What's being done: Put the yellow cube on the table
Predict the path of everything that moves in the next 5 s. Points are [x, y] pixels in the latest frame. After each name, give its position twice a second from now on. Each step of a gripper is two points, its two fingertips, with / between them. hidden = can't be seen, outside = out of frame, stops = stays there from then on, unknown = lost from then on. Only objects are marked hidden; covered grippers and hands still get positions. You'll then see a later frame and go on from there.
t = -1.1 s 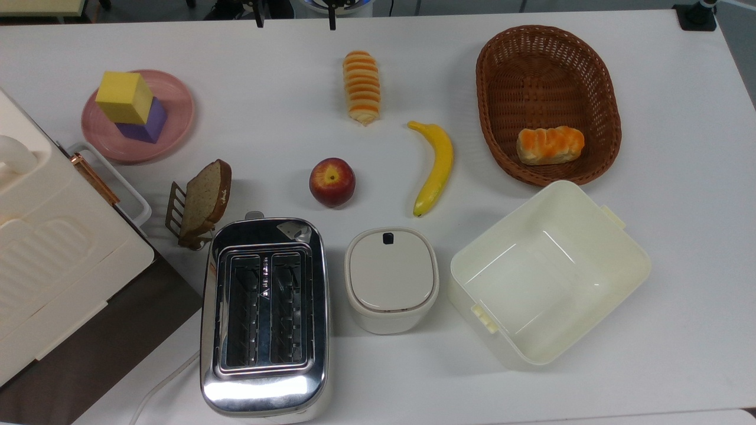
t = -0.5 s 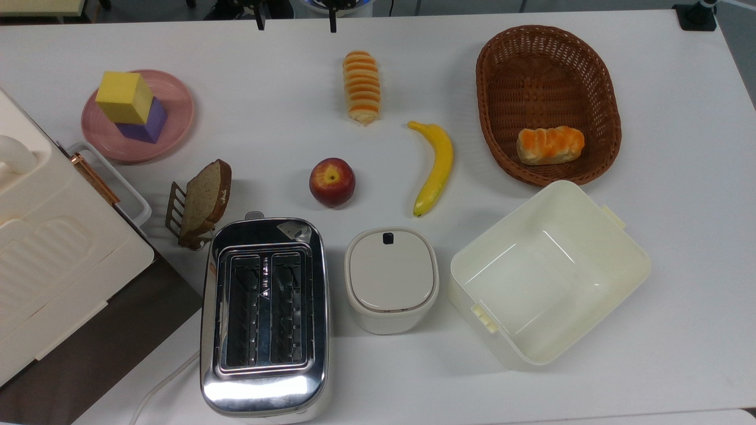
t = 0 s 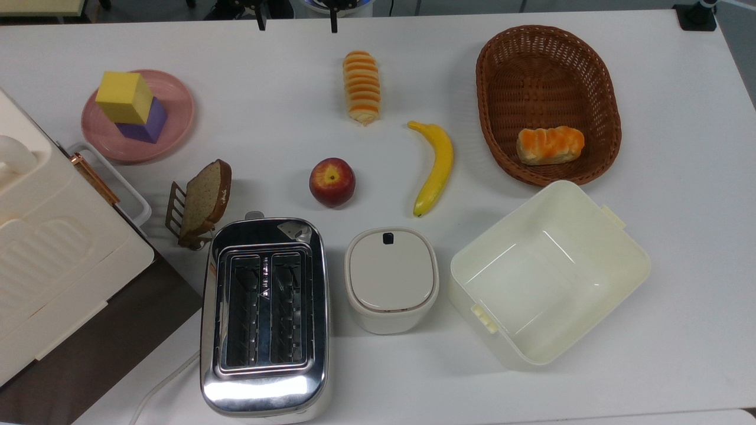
gripper: [267, 25]/[333, 26] [267, 25]/[333, 27] [264, 31]/[329, 34] [225, 40]/[290, 44] [137, 25]/[202, 27] [67, 32]/[130, 38] [55, 47]/[113, 53] [73, 53]/[128, 58] [80, 61]/[134, 65] [86, 77]/[139, 82] [86, 78]/[139, 84]

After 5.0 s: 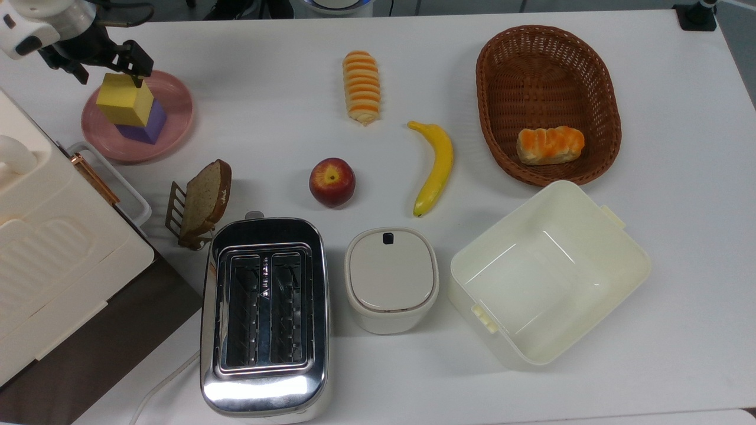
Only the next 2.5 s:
yellow cube: [124, 99] [124, 98] [124, 98] [120, 92] [222, 124] [281, 122]
gripper: [87, 78]/[140, 84] [78, 68]/[131, 74] [95, 77]/[147, 82] [106, 90]/[138, 92] [212, 109]/[252, 108] [267, 103]/[327, 105]

